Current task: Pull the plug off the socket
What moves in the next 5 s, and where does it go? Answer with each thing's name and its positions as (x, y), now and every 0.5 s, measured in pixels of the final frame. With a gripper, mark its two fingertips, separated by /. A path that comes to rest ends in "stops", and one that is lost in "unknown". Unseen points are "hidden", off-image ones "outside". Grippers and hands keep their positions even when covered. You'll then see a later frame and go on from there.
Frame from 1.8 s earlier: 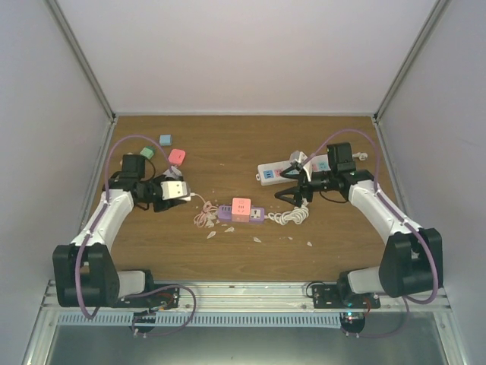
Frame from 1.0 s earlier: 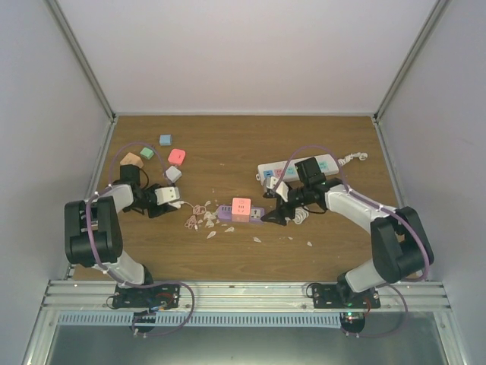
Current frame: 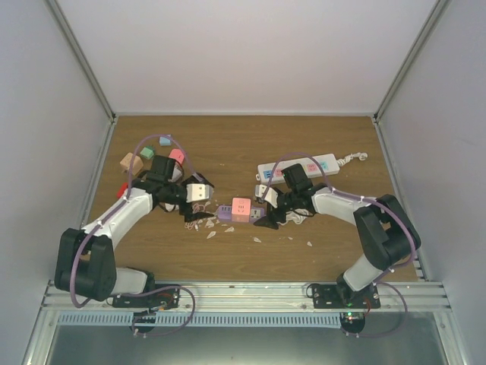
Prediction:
robot's left gripper: (212, 187)/(212, 215) (236, 194)/(235, 221) (242, 200)/(241, 222) (243, 201)/(242, 217) (243, 202)/(243, 219) (243, 201)/(243, 217) (244, 205)/(243, 221) (242, 205)/(241, 221) stops
robot's right gripper: (255, 224)/(256, 201) (256, 222)/(259, 199) (254, 220)/(256, 201) (256, 223)/(256, 210) (256, 223)/(256, 211) (256, 224)/(256, 211) (252, 220)/(254, 202) (251, 213)/(252, 208) (251, 216)/(251, 214) stops

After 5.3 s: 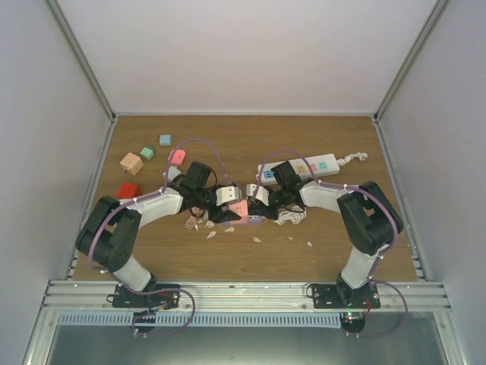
pink cube plug adapter: (238, 211) (236, 213) (235, 213) (234, 208) (233, 206) (220, 202) (189, 191) (161, 207) (145, 224) (149, 225) (150, 224)
robot's left gripper: (239, 202)/(240, 218) (237, 203)/(238, 220) (236, 204)/(237, 221) (234, 200)/(236, 216) (235, 196)/(235, 212) (218, 192)/(220, 208) (189, 179)/(193, 196) (160, 199)/(161, 217) (151, 215)/(150, 232) (152, 217)/(151, 237) (161, 194)/(161, 220)
robot's right gripper: (250, 214)/(250, 212) (248, 214)/(248, 212) (247, 214)/(247, 212) (246, 214)/(246, 212) (247, 213)/(247, 210) (252, 217)/(253, 204) (256, 221)/(258, 203) (260, 225)/(261, 204) (265, 227)/(266, 206) (277, 237)/(275, 215) (282, 232)/(281, 217)

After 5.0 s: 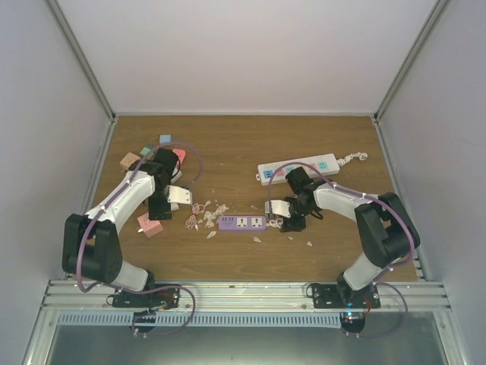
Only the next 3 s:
purple power strip: (242, 223) (266, 217) (291, 209) (299, 205) stops
robot's left gripper: (162, 192)/(162, 219) (170, 168)/(175, 195) (182, 152)/(192, 179) (187, 152)/(200, 175) (171, 133)/(189, 149) (164, 131)/(184, 143) (174, 158)/(194, 168)
robot's right gripper: (282, 231)/(281, 217) (303, 228)/(304, 217) (329, 223)/(331, 213) (338, 221)/(343, 203) (334, 181)/(345, 157) (308, 154)/(323, 132) (301, 168)/(317, 152)

